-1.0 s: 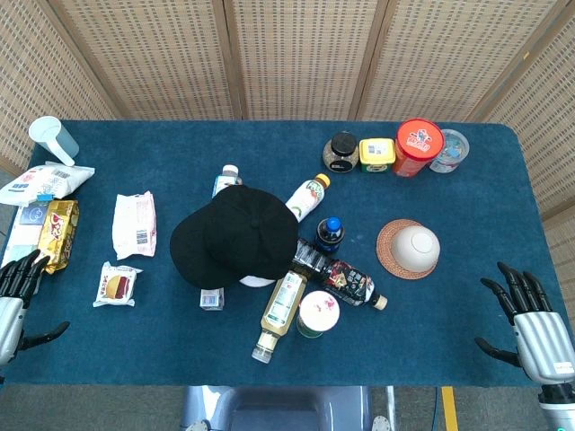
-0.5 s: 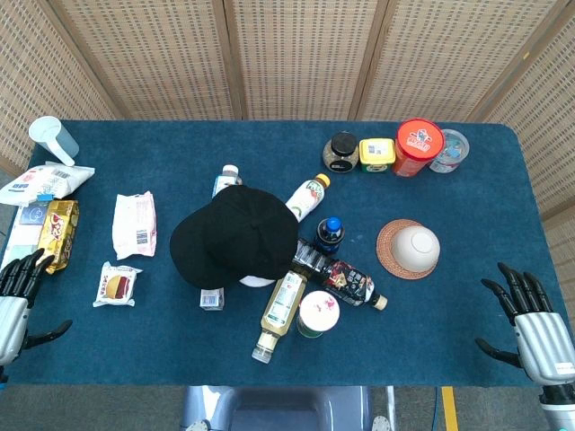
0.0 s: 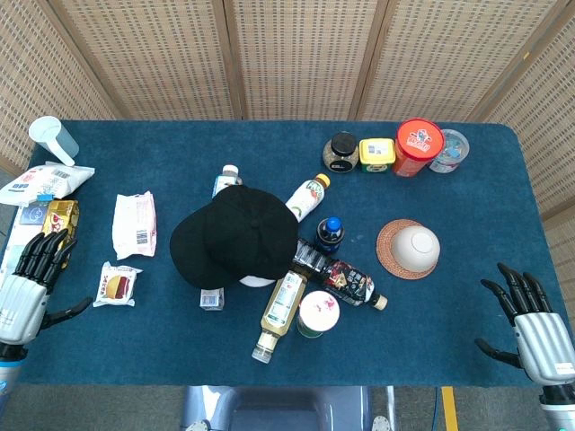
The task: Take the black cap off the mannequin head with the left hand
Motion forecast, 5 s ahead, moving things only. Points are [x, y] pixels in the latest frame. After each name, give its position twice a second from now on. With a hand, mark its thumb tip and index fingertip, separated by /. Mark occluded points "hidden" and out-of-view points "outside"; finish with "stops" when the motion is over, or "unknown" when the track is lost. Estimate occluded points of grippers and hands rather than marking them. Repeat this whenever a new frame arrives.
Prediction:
black baseball cap: [234, 236] [234, 236] [234, 236] [235, 236] [237, 234] [235, 236] [233, 238] [232, 234] [255, 214] [226, 159] [179, 143]
left robot hand: [92, 299]/[76, 240] [140, 275]/[121, 220] [169, 270]/[155, 213] [184, 270]/[176, 210] [190, 267]/[190, 207] [186, 265]/[190, 231] [180, 259]/[184, 238] [177, 251]/[181, 230] [201, 220]/[207, 198] [170, 188]/[171, 170] [130, 179]/[133, 170]
right robot hand: [475, 339]/[481, 280] [473, 341]/[477, 282] [472, 341]/[475, 283] [472, 341]/[476, 283] [471, 342]/[474, 284] [470, 343]/[473, 286] [469, 344]/[472, 286] [469, 344]/[472, 286] [471, 343]/[474, 285] [473, 342]/[476, 284] [466, 346]/[467, 288]

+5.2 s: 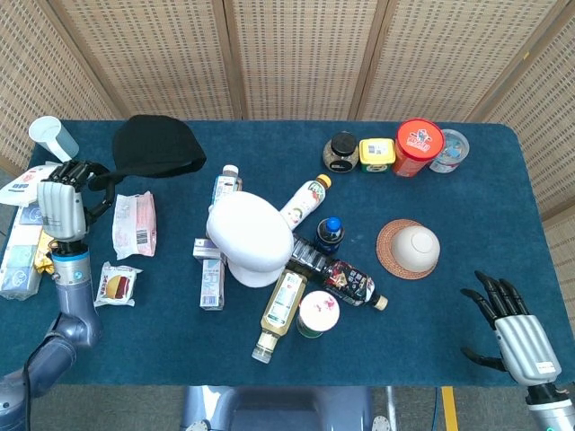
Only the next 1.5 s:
black baseball cap: [155, 147] [170, 188] [171, 218] [165, 225]
left robot hand: [112, 182]/[117, 177] [130, 216]/[134, 211] [139, 257]/[137, 227] [116, 274]/[101, 217]

